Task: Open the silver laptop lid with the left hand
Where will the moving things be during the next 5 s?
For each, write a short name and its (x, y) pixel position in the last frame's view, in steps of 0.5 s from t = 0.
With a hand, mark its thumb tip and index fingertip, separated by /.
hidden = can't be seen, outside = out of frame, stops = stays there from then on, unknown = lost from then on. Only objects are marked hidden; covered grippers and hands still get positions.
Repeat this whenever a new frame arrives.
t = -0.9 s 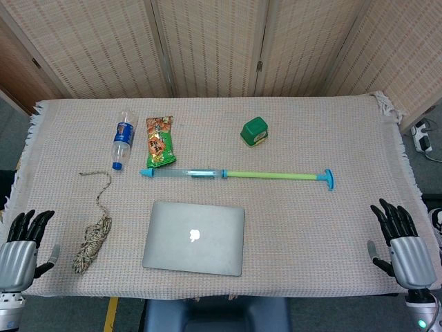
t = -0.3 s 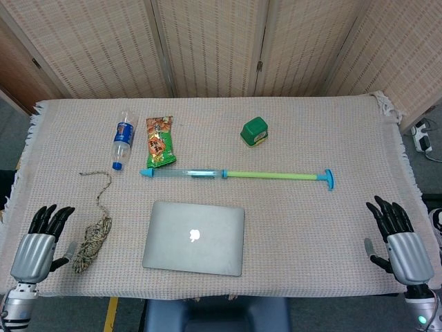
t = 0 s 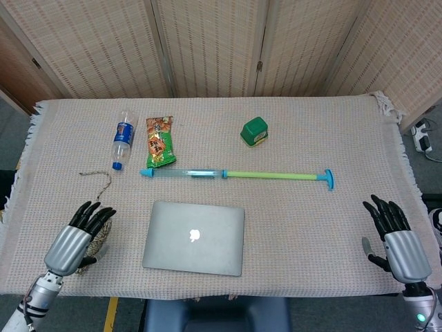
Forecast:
silver laptop: (194, 238) (194, 238) (194, 238) (194, 238) (194, 237) (195, 232) (196, 220) (198, 210) (200, 207) (200, 206) (198, 204)
left robot hand: (107, 246)/(115, 211) (155, 264)/(178, 231) (189, 274)/(213, 246) (192, 273)/(217, 245) (194, 271)/(217, 244) (194, 265)/(213, 242) (196, 247)/(210, 227) (199, 227)/(211, 205) (201, 216)/(215, 195) stops
right robot hand: (363, 237)/(363, 202) (361, 239)/(360, 203) (361, 238)/(359, 203) (363, 238)/(363, 203) (365, 239)/(365, 203) (364, 239)/(364, 204) (361, 243)/(359, 208) (343, 254)/(334, 221) (312, 263)/(291, 239) (264, 252)/(241, 235) (245, 250)/(224, 234)

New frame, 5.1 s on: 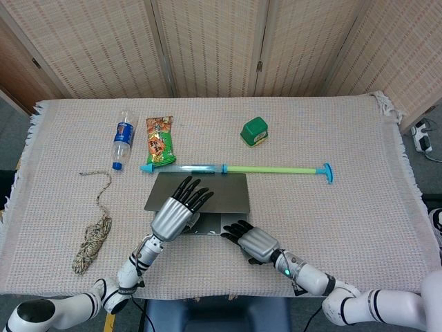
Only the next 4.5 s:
silver laptop: (198, 203) (197, 200) (197, 199) (197, 196) (196, 190) (197, 180) stops
left robot hand: (199, 213)/(213, 192) (197, 208)/(211, 187) (195, 196)/(208, 172) (191, 172)/(203, 143) (181, 155)/(187, 118) (161, 137)/(159, 99) (151, 135)/(145, 98) (146, 153)/(142, 113) (111, 190)/(105, 151) (75, 228)/(65, 188)
right robot hand: (242, 250)/(221, 234) (239, 248)/(218, 234) (237, 247)/(217, 233) (236, 246)/(215, 231) (234, 244)/(214, 229) (234, 243)/(214, 228) (236, 242)/(215, 227) (253, 237)/(231, 218) (312, 228)/(294, 202) (365, 234)/(356, 203)

